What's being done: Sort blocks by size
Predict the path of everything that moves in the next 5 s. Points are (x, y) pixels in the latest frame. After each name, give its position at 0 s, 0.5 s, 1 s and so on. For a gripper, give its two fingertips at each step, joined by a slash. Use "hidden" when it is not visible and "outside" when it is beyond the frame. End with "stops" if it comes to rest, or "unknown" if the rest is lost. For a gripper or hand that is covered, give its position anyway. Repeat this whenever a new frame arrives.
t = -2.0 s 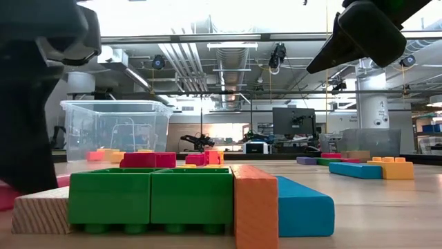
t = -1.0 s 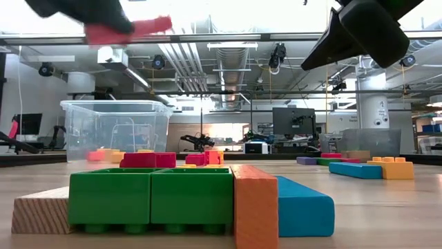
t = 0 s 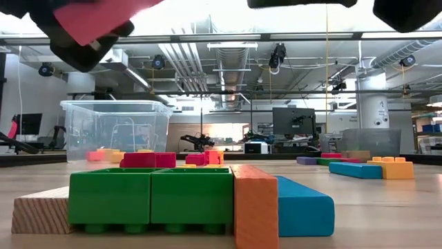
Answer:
long pink wooden block: (104, 14) (119, 6) (156, 4) (156, 3) (167, 13) (240, 97) (309, 118) (364, 142) (366, 156) stops
left gripper: (114, 0)/(128, 28) (138, 0)/(153, 12) (173, 0)/(184, 12) (175, 0)/(186, 9) (166, 1)/(179, 26) (141, 42)/(152, 68) (140, 54)/(144, 67) (140, 63)/(137, 66) (145, 56)/(142, 59) (150, 67)/(146, 70) (142, 73)/(139, 76)
right gripper: (249, 3)/(253, 0) (211, 0)/(218, 0) (197, 0)/(200, 0) (196, 0)/(198, 0) (199, 5)/(201, 1) (245, 87)/(251, 86) (305, 99)/(314, 94) (342, 109)/(354, 103) (277, 110)/(291, 111) (229, 118)/(238, 119) (214, 131)/(224, 131)

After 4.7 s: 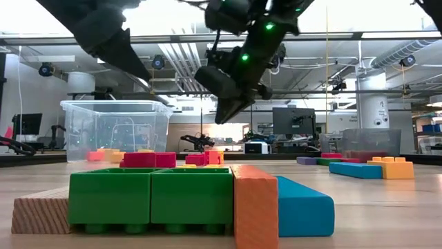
small red toy brick: (212, 158) (212, 158) (212, 158) (211, 158) (204, 139) (181, 93) (159, 87) (154, 141) (155, 154) stops
left gripper: (151, 77)/(147, 80) (137, 70)/(133, 73) (133, 66)/(130, 69) (132, 63)/(128, 66) (130, 56)/(127, 59) (126, 44)/(123, 48) (122, 38)/(119, 42) (123, 38)/(119, 43) (120, 50)/(117, 54) (122, 57)/(119, 61) (122, 59)/(119, 62)
right gripper: (217, 122)/(222, 123) (212, 136)/(225, 136) (210, 145)/(224, 144) (210, 152)/(222, 151) (203, 137)/(213, 136) (181, 91)/(189, 92) (157, 71)/(165, 75) (147, 85)/(158, 88) (198, 96)/(209, 98) (279, 116)/(293, 112) (324, 121)/(348, 122)

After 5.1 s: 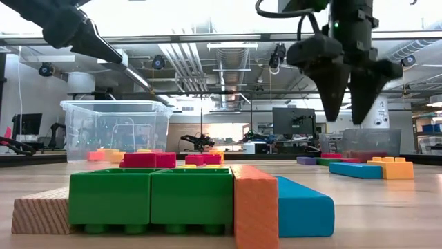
long blue wooden block: (355, 170) (355, 170) (337, 161) (318, 153) (303, 122) (317, 119) (349, 145) hidden hidden hidden hidden
left gripper: (122, 59)/(119, 62) (122, 59)/(119, 62) (122, 59)/(119, 63) (122, 59)/(119, 63) (123, 59)/(120, 63) (124, 60)/(121, 64) (125, 62)/(122, 65) (142, 49)/(137, 57) (177, 65)/(167, 75) (182, 113)/(188, 119) (185, 143)/(201, 148)
right gripper: (331, 121)/(357, 124) (333, 155)/(360, 155) (315, 152)/(337, 151) (297, 149)/(315, 147) (288, 120)/(301, 116) (303, 111)/(315, 105) (329, 127)/(343, 118) (306, 108)/(320, 100) (294, 87)/(307, 83) (299, 72)/(314, 73) (303, 65)/(319, 68)

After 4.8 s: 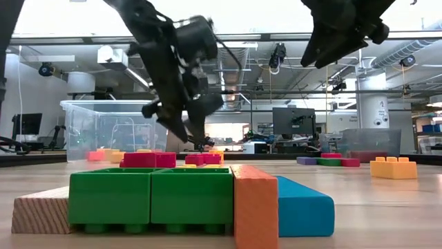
small magenta toy brick: (195, 160) (194, 160) (194, 160) (194, 160) (196, 160) (169, 138) (136, 110) (107, 95) (94, 125) (81, 156) (81, 156)
left gripper: (185, 141)/(200, 145) (186, 147)/(202, 152) (187, 153)/(204, 158) (189, 156)/(204, 162) (191, 158)/(203, 164) (165, 137)/(176, 142) (132, 111)/(143, 115) (107, 90)/(117, 93) (114, 88)/(125, 92) (120, 87)/(132, 92) (139, 71)/(149, 72)
right gripper: (303, 64)/(318, 68) (303, 67)/(319, 69) (304, 69)/(320, 71) (305, 71)/(320, 72) (305, 72)/(320, 72) (305, 74)/(320, 74) (305, 76)/(320, 76) (305, 78)/(320, 78) (305, 78)/(320, 78) (305, 78)/(320, 78) (336, 102)/(350, 105)

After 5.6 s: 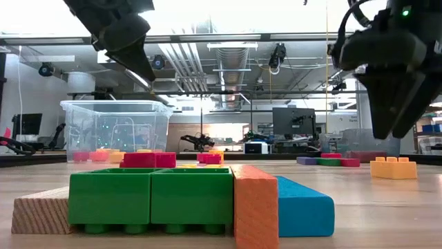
orange toy brick: (394, 169) (394, 169) (390, 169) (328, 113) (265, 57) (227, 25) (225, 29) stops
left gripper: (148, 82)/(154, 80) (149, 89)/(155, 82) (151, 90)/(157, 82) (162, 57)/(163, 50) (174, 24)/(170, 19) (192, 6)/(185, 0) (214, 13)/(207, 1) (219, 29)/(211, 8) (220, 31)/(211, 10) (220, 26)/(213, 7) (223, 27)/(214, 11)
right gripper: (380, 138)/(398, 137) (394, 176)/(409, 166) (391, 180)/(402, 172) (330, 114)/(339, 119) (269, 49)/(277, 67) (231, 12)/(237, 39) (230, 15)/(233, 46) stops

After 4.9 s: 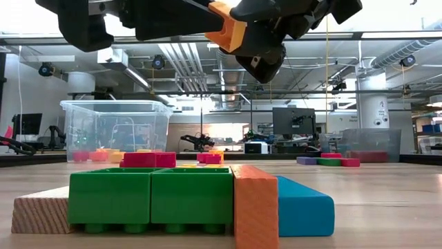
orange toy brick: (226, 27) (224, 42) (178, 84) (144, 103) (121, 147) (123, 155) stops
purple wooden block: (307, 160) (307, 160) (307, 160) (307, 160) (307, 160) (307, 160) (307, 160) (307, 160) (306, 160) (302, 161) (297, 162)
left gripper: (223, 24)/(214, 8) (221, 39)/(213, 21) (177, 85)/(177, 73) (138, 102)/(147, 98) (116, 108)/(135, 112) (138, 97)/(164, 101) (146, 92)/(155, 86) (159, 98)/(154, 84) (165, 103)/(154, 85) (158, 97)/(153, 82) (150, 90)/(154, 80)
right gripper: (231, 14)/(232, 46) (229, 18)/(232, 55) (238, 46)/(233, 77) (235, 51)/(231, 78) (235, 63)/(234, 86) (238, 93)/(247, 106) (257, 115)/(267, 120) (278, 131)/(285, 131) (295, 148)/(300, 145) (297, 155)/(302, 152) (289, 154)/(296, 151)

